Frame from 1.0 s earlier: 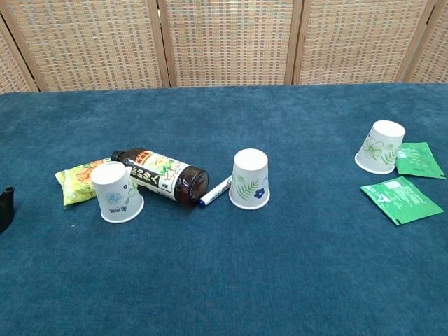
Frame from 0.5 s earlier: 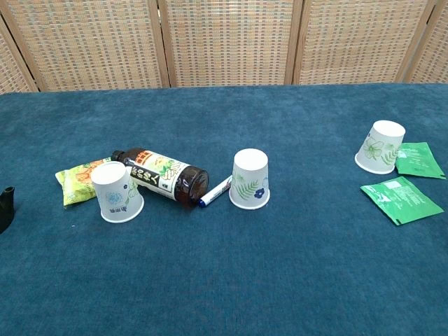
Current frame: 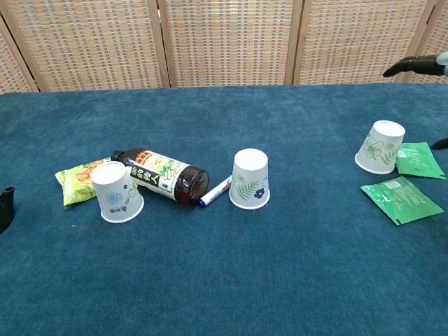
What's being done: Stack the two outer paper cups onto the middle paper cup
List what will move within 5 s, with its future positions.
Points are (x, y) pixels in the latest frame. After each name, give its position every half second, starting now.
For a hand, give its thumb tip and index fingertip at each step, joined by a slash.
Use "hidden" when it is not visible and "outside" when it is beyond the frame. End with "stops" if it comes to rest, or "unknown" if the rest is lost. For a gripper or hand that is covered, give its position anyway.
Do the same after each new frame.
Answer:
paper cup with green flower print: (380, 147) (380, 147) (378, 145) (355, 131) (299, 118) (255, 127) (247, 143) (250, 174) stops
left robot hand: outside outside outside outside outside outside outside outside outside (10, 168)/(40, 105) (62, 186)/(96, 141)
right robot hand: (431, 147)/(384, 75) (397, 148)/(370, 108) (389, 142)/(371, 115) (368, 126)/(352, 103) (315, 113)/(293, 87) (268, 122)/(244, 96) (259, 134)/(230, 100) (288, 145)/(236, 75) (346, 134)/(288, 60) outside outside

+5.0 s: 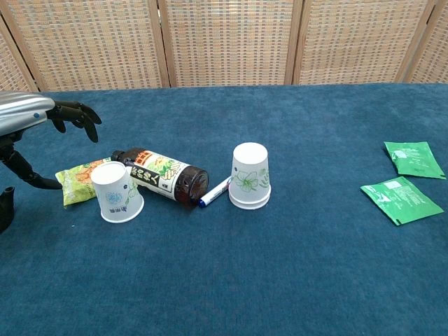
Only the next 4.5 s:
paper cup with light blue flower print: (117, 192) (117, 192) (116, 191) (146, 124) (206, 113) (242, 126) (247, 132) (250, 170) stops
brown drink bottle: (162, 175) (162, 175) (162, 175) (170, 167) stops
left robot hand: (62, 186)/(96, 141) (91, 199)/(122, 162) (102, 195)/(124, 167) (130, 127)/(150, 89) (194, 114)/(214, 76) (233, 127)/(253, 92) (240, 132)/(259, 100) (231, 142)/(271, 72) (186, 124)/(214, 46) outside

